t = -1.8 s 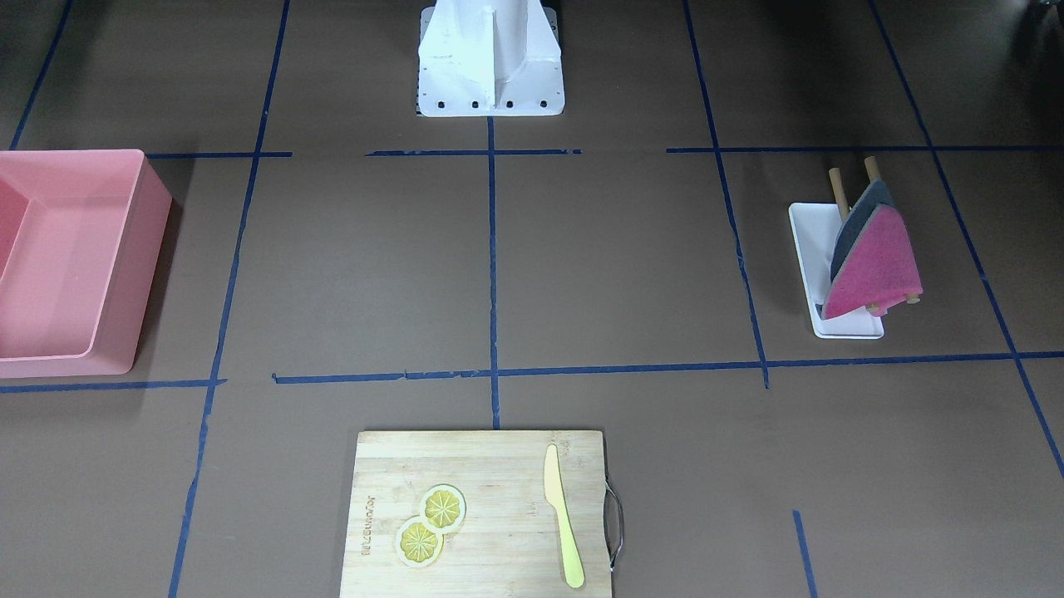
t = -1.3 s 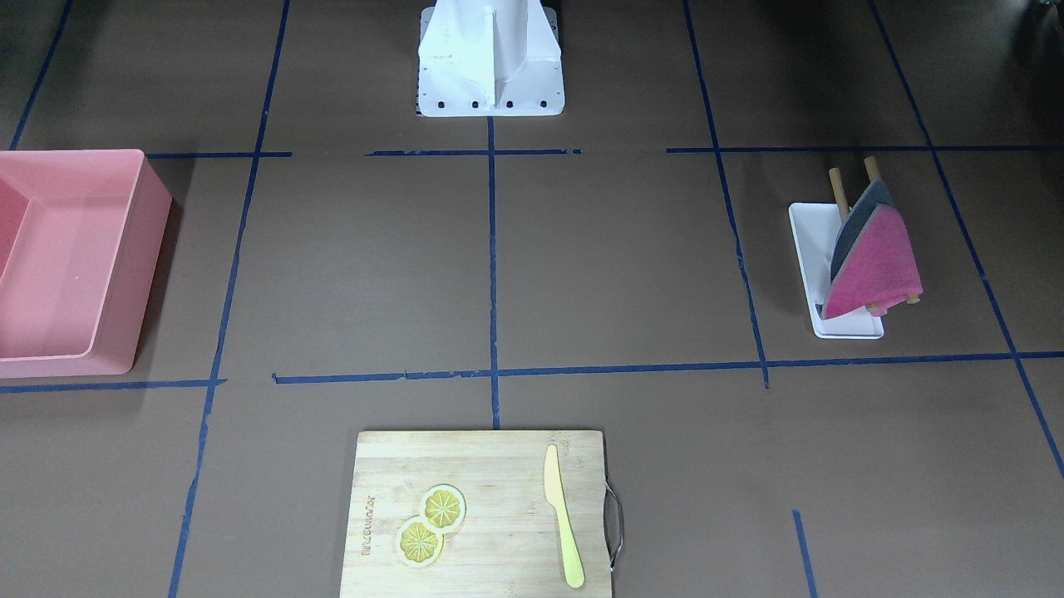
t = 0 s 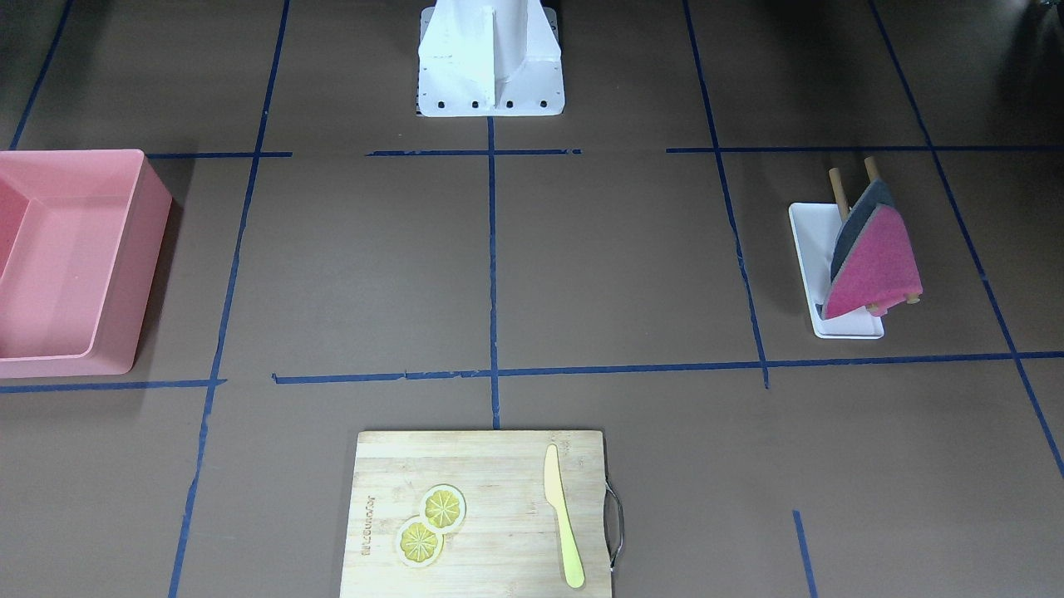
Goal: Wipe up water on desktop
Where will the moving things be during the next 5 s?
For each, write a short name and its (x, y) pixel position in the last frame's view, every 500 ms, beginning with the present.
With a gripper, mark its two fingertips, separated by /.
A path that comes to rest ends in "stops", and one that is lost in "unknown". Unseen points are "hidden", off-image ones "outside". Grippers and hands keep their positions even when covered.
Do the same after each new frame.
robot's left gripper: outside (1008, 228)/(956, 219) (954, 233)/(904, 223) (933, 236)/(885, 226) (925, 236)/(886, 229) (919, 237)/(888, 231) (912, 236)/(880, 230) (905, 235)/(879, 229) (901, 230)/(885, 227) (900, 229)/(888, 226) (897, 227)/(894, 227)

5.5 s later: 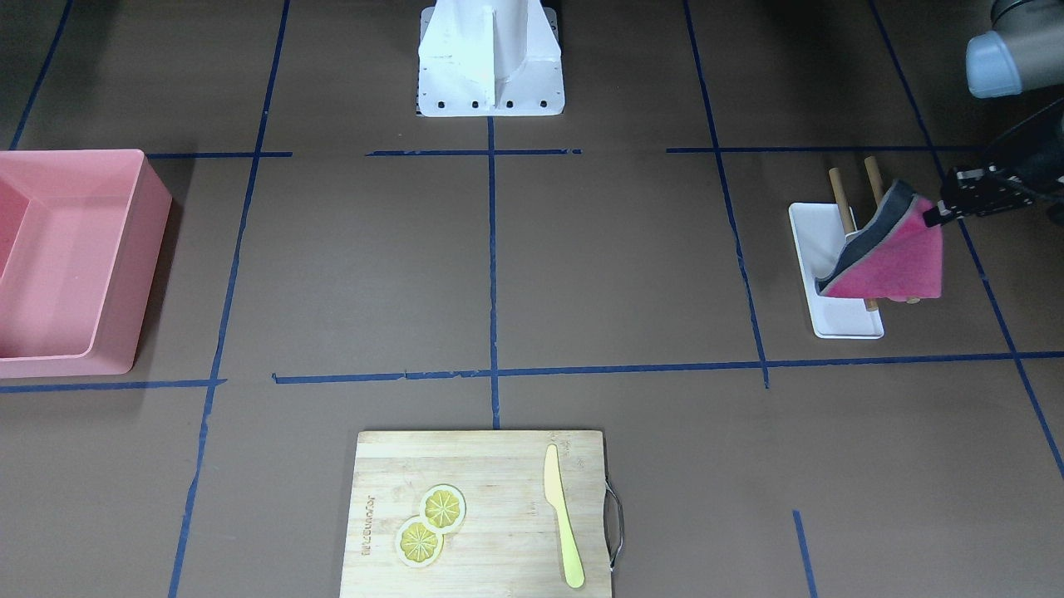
pink and gray cloth: (889, 251) (923, 235) (928, 223) (871, 221) (813, 227) (754, 235) (685, 246) (616, 256) (552, 262) (522, 225) (512, 211)
robot's left gripper: (925, 223)/(924, 222) (965, 195)/(964, 195) (970, 177)/(969, 177) (896, 177)/(895, 177) (831, 188)/(830, 188) (772, 203)/(771, 203) (700, 231)/(698, 231) (626, 254)/(625, 254) (555, 236)/(554, 236) (520, 198)/(519, 199) (506, 176)/(505, 176)
robot's right gripper: outside outside outside (14, 234)/outside (218, 233)/(150, 273) (374, 215)/(307, 258) (430, 192)/(368, 235) (478, 171)/(418, 216) (503, 161)/(447, 206) stops

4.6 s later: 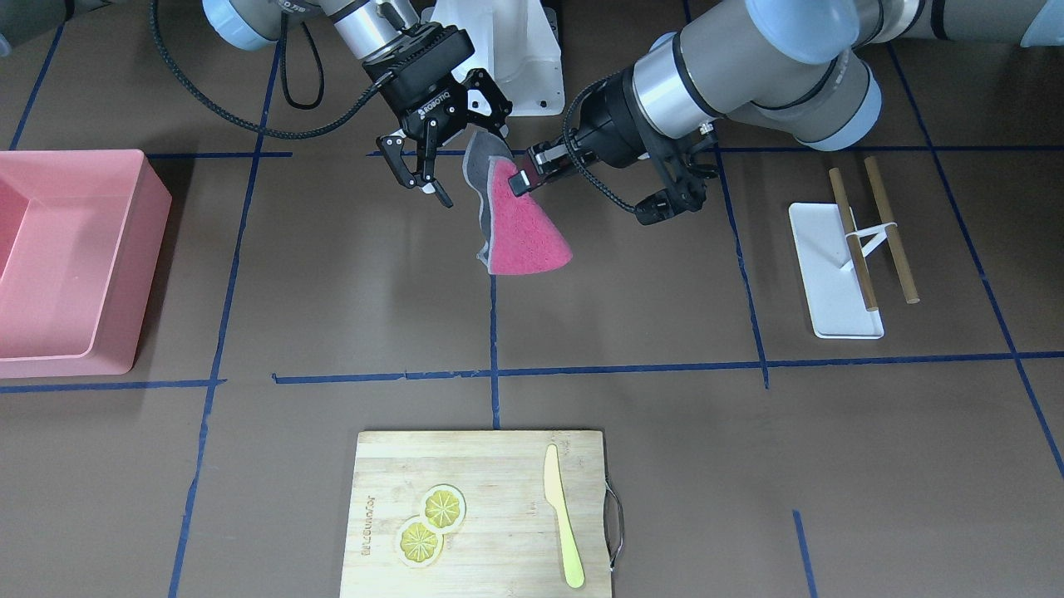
pink and gray cloth: (514, 214) (511, 209) (509, 206) (511, 208) (512, 209) (503, 204) (494, 200) (461, 190) (405, 175) (375, 169) (372, 172)
robot's left gripper: (515, 189)/(514, 189) (505, 176)/(503, 177) (505, 181)/(504, 181) (506, 181)/(505, 182) (505, 180)/(504, 181) (513, 174)/(498, 177) (538, 163)/(488, 173) (588, 182)/(541, 191) (733, 234)/(690, 229) (883, 297)/(832, 285) (1001, 325)/(932, 317)
robot's right gripper: (507, 162)/(452, 205) (509, 159)/(455, 203) (513, 154)/(460, 198) (511, 161)/(473, 194) (496, 174)/(494, 176) (496, 173)/(494, 175) (494, 170)/(493, 171) (467, 149)/(465, 150) (398, 134)/(396, 135) (369, 133)/(367, 134) (354, 126)/(352, 127)

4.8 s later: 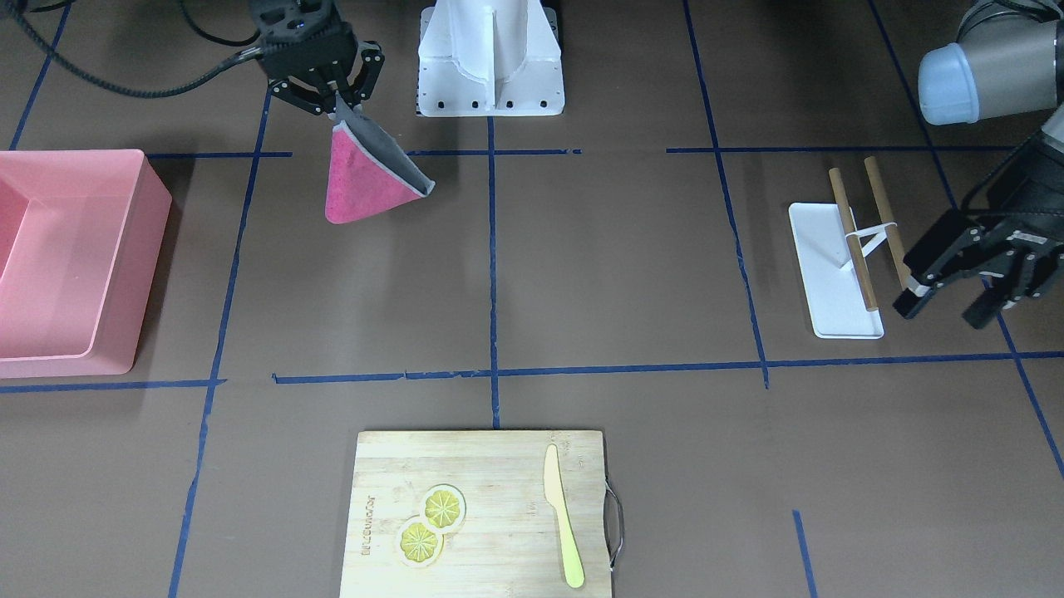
pink and gray cloth: (371, 169) (375, 176) (376, 189) (373, 214) (343, 240) (312, 267) (284, 299) (296, 292) (344, 251) (372, 225) (367, 224)
robot's left gripper: (963, 323)/(899, 313) (1047, 319)/(972, 311) outside/(1028, 288) outside/(1030, 271) outside/(1027, 263) stops
robot's right gripper: (357, 131)/(355, 132) (357, 132)/(355, 133) (359, 150)/(357, 150) (350, 181)/(348, 182) (307, 238)/(305, 238) (262, 296)/(260, 296) (227, 333)/(225, 332) (273, 313)/(271, 313) (331, 258)/(329, 258) (370, 194)/(368, 194) (321, 231)/(319, 231)

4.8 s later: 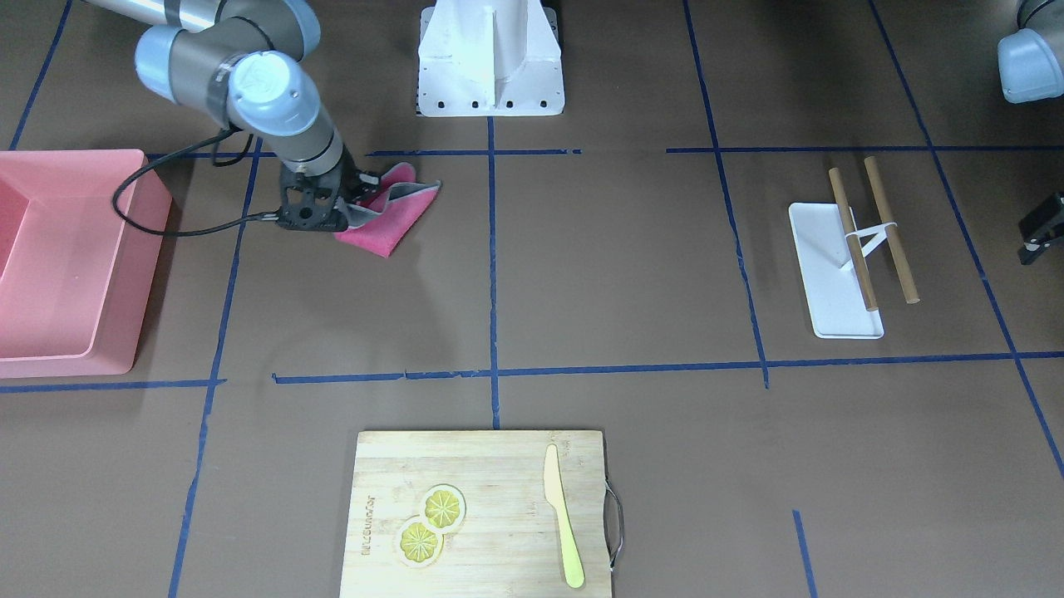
pink and gray cloth: (386, 211) (342, 241) (298, 271) (303, 265) (356, 221) (267, 216) (179, 211) (90, 207) (40, 215) (50, 244) (60, 272)
robot's left gripper: outside/(1023, 259) outside/(1043, 247) outside outside outside stops
robot's right gripper: (353, 205)/(351, 205) (270, 270)/(269, 270) (233, 305)/(231, 305) (279, 283)/(277, 283) (346, 218)/(345, 218) (336, 181)/(334, 181) (197, 172)/(195, 172) (41, 157)/(38, 157) outside outside outside

